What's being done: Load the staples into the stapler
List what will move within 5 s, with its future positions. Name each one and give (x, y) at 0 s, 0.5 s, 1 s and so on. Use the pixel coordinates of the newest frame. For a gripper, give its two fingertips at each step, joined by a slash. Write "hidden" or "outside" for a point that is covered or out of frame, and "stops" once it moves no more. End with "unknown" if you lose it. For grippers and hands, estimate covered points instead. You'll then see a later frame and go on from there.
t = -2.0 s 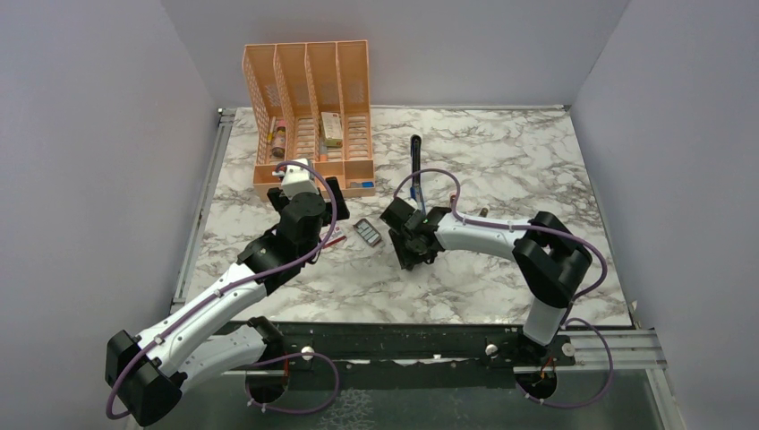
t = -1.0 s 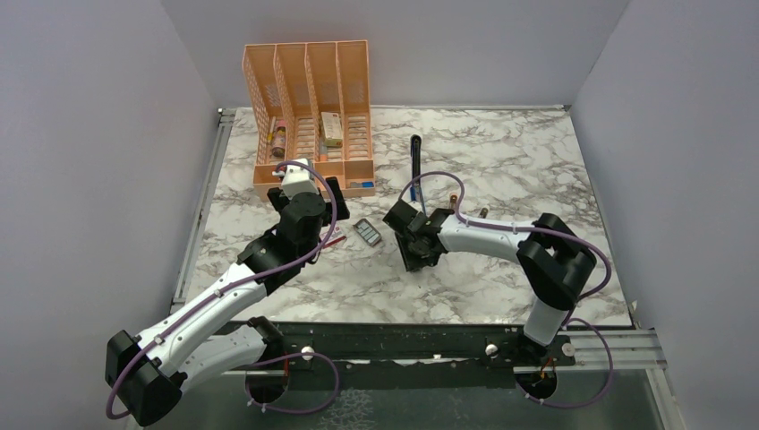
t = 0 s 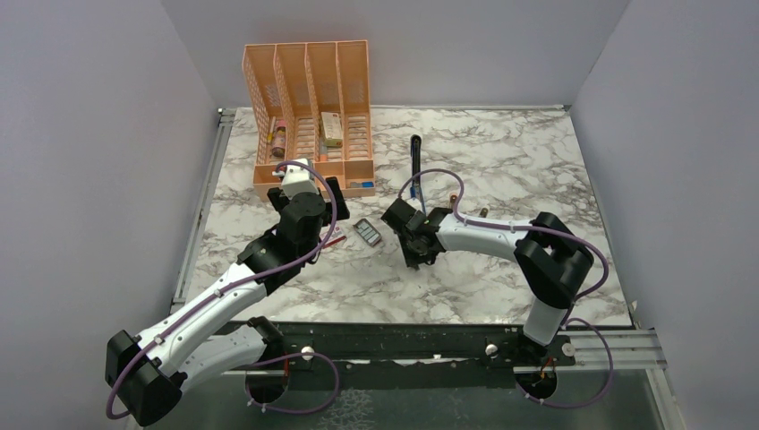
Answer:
robot's right gripper: (412, 262)/(416, 261) (434, 228)/(439, 228) (447, 212)/(452, 213) stops

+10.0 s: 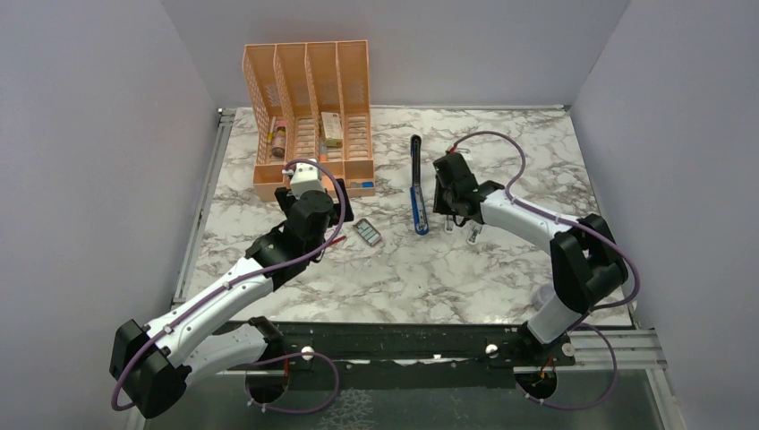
robot's right gripper: (436, 206)/(444, 206) (376, 215)/(384, 211) (361, 225)/(367, 222) (358, 229)/(365, 225) (359, 228)/(365, 224) (361, 228)/(365, 226) (362, 226)/(366, 224) (378, 232)/(382, 230) (409, 258)/(413, 256) (403, 258)/(411, 252) (408, 251)/(417, 247)

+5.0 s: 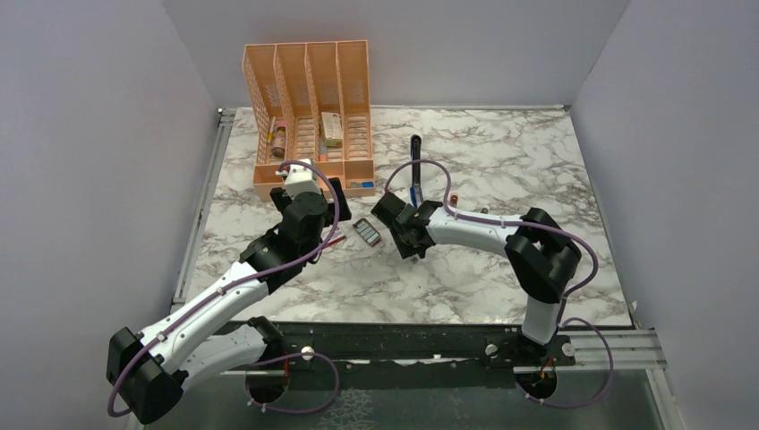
robot's right gripper: (408, 251)/(417, 248) (411, 257)/(422, 253) (417, 262)/(426, 259) (412, 257)/(420, 255) (414, 257)/(422, 254) (416, 259)/(423, 257) (417, 259)/(421, 258) (433, 246)/(437, 246) (477, 224)/(481, 226) stops

